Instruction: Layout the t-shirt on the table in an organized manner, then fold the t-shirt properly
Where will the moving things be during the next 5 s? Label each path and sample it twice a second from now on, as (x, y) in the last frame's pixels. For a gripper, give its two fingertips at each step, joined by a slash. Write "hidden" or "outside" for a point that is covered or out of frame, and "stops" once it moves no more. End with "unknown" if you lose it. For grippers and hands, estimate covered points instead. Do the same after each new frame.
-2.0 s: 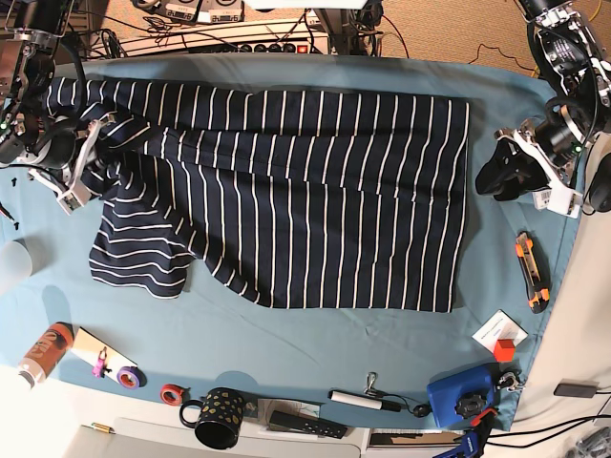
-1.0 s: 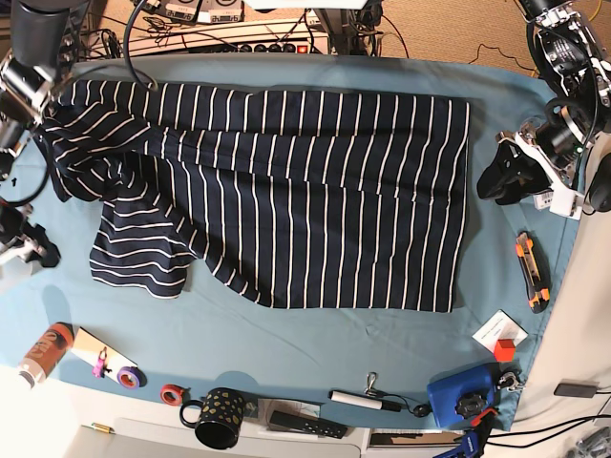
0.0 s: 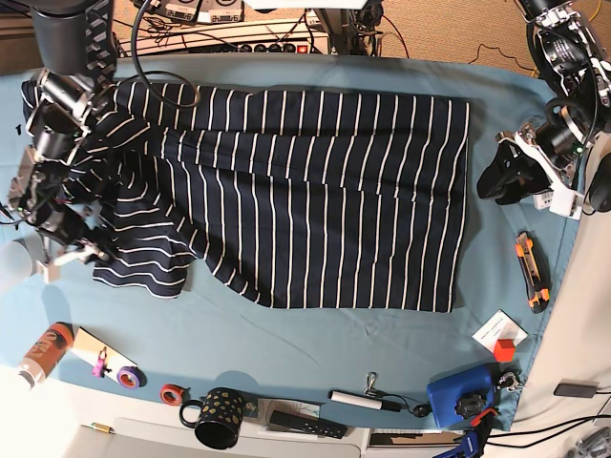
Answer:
navy striped t-shirt: (275, 189) (275, 189) (275, 189) (275, 189) (274, 189) (271, 191) (267, 198) (264, 201) (260, 189) (257, 179) (253, 170)
robot's left gripper: (502, 205)/(486, 199) (502, 205)/(486, 199) (486, 253)/(465, 246) (452, 308)/(430, 306) (443, 301)/(427, 301) (423, 299)/(421, 298) (439, 312)/(438, 312) (448, 312)/(447, 313) (424, 299)/(424, 299) (435, 278)/(433, 277) (428, 236)/(426, 235)
robot's right gripper: (117, 256)/(110, 250) (124, 258)/(117, 252) (123, 250)/(123, 250) (122, 249)/(122, 249) (122, 250)/(121, 250) (107, 271)/(106, 270) (99, 306)/(98, 306) (56, 310)/(56, 309) (52, 301)/(51, 300) (51, 273)/(51, 272) (48, 243)/(47, 242)

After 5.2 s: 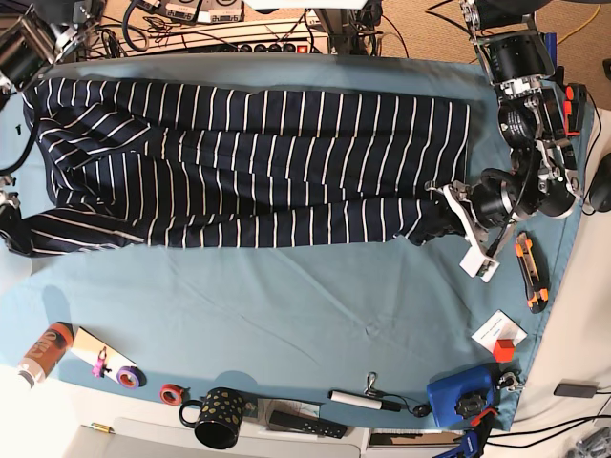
navy striped t-shirt: (251, 166) (248, 154) (246, 146) (247, 145) (247, 144) (247, 144) (247, 144) (247, 144) (261, 147) (274, 151) (277, 152)
robot's left gripper: (428, 233)/(426, 232) (436, 211)/(435, 211) (437, 204)/(436, 203) (451, 188)/(450, 187) (460, 180)/(440, 170) (470, 182)/(442, 173) (465, 154)/(438, 150) (431, 158)/(416, 157) (476, 184)/(473, 183) (500, 192)/(497, 191) (444, 183)/(441, 181)
robot's right gripper: (35, 242)/(34, 242) (34, 205)/(33, 205) (19, 180)/(18, 180) (20, 158)/(20, 158) (38, 154)/(37, 154) (42, 150)/(32, 147) (42, 150)/(32, 147) (42, 151)/(32, 148) (42, 151)/(32, 149) (40, 154)/(30, 152) (47, 154)/(37, 152)

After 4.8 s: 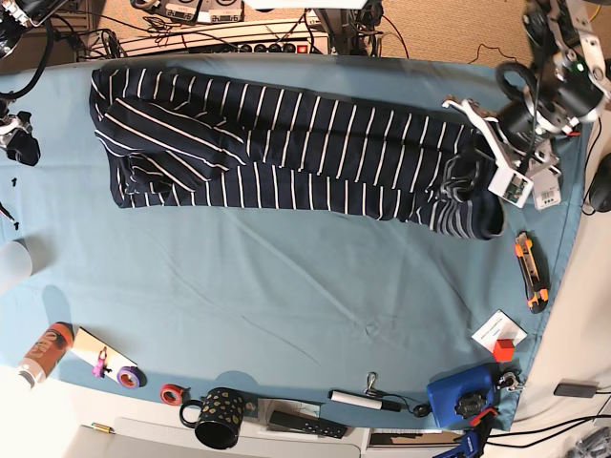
navy striped t-shirt: (283, 153) (267, 150) (252, 148) (246, 147) stops
robot's left gripper: (464, 182)/(460, 181) (373, 170)/(369, 168) (300, 166)/(296, 164) (293, 185)/(279, 177) (272, 165)/(249, 150) (306, 205)/(279, 190) (297, 139)/(274, 126) (293, 160)/(269, 145) (293, 160)/(269, 146) (288, 158)/(265, 142) (287, 161)/(264, 145)
robot's right gripper: (41, 155)/(31, 152) (54, 158)/(44, 155) (53, 158)/(44, 155) (53, 158)/(44, 155) (53, 158)/(44, 155) (51, 161)/(41, 158) (49, 161)/(40, 158) (35, 167)/(17, 164) (59, 164)/(48, 158) (120, 153)/(111, 149) (130, 148)/(120, 144)

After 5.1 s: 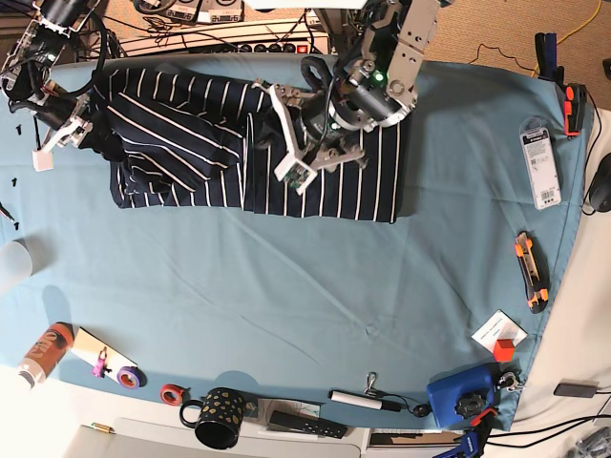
navy striped t-shirt: (247, 148) (247, 148) (248, 148) (241, 147) (214, 143) (214, 143) (214, 143) (215, 143) (178, 155) (172, 163) (177, 170)
robot's left gripper: (282, 166)/(259, 150) (274, 223)/(246, 203) (274, 223)/(247, 203) (274, 223)/(247, 203) (274, 223)/(247, 203) (275, 218)/(247, 198) (275, 218)/(248, 198) (275, 219)/(247, 199) (274, 220)/(247, 200) (354, 204)/(324, 193) (406, 165)/(379, 157)
robot's right gripper: (130, 148)/(120, 143) (147, 147)/(135, 143) (161, 138)/(152, 139) (138, 140)/(137, 141) (115, 130)/(99, 132) (68, 146)/(54, 144) (110, 135)/(99, 133) (134, 138)/(127, 137) (81, 162)/(79, 161) (52, 199)/(49, 199) (105, 220)/(102, 220)

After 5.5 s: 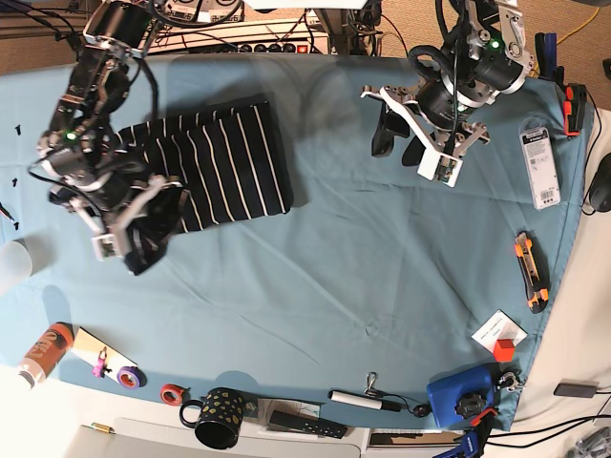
navy striped t-shirt: (181, 177) (207, 177) (207, 176) (207, 176) (207, 175) (207, 175) (206, 174) (208, 176) stops
robot's left gripper: (406, 166)/(378, 158) (406, 168)/(379, 160) (407, 176)/(379, 168) (407, 180)/(379, 172) (273, 162)/(253, 142) (256, 150)/(238, 131) (218, 158)/(203, 141) (256, 157)/(241, 142) (274, 202)/(256, 186) (338, 241)/(316, 231) (424, 232)/(406, 229)
robot's right gripper: (157, 219)/(154, 219) (203, 207)/(200, 209) (256, 191)/(243, 200) (181, 253)/(166, 261) (168, 168)/(158, 170) (167, 193)/(156, 197) (134, 197)/(123, 199) (162, 197)/(150, 200) (212, 181)/(201, 185) (214, 239)/(203, 244) (244, 214)/(232, 220)

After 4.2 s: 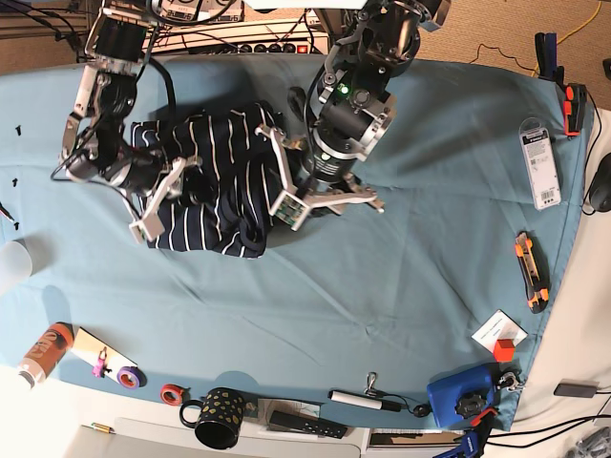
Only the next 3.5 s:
robot's left gripper: (307, 219)/(287, 206) (364, 242)/(342, 232) (439, 223)/(426, 221) (472, 192)/(470, 192) (501, 139)/(499, 139) (533, 71)/(532, 70) outside outside
robot's right gripper: (213, 187)/(202, 192) (233, 225)/(222, 232) (243, 212)/(232, 218) (185, 230)/(184, 231) (158, 148)/(157, 149) (159, 69)/(159, 69) outside outside

